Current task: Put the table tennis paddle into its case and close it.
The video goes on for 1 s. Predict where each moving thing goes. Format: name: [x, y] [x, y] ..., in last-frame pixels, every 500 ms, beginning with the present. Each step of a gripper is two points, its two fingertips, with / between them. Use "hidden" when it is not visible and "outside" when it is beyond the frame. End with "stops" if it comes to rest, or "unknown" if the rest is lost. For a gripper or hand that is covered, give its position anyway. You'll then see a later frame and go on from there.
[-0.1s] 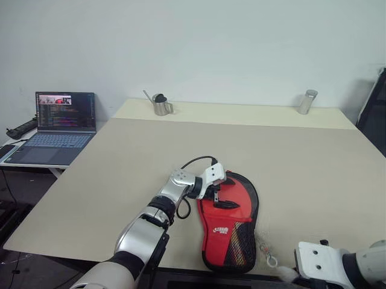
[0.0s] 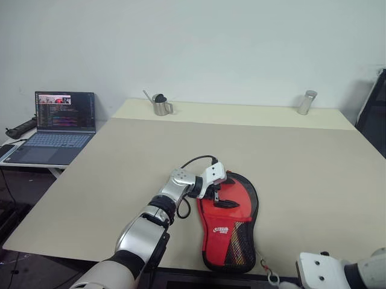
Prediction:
fluffy pom-pom zipper keychain: [279, 282] [268, 284] [241, 281]
right gripper: [283, 287]/[288, 288] [282, 288]/[308, 288] [270, 250]/[315, 288]

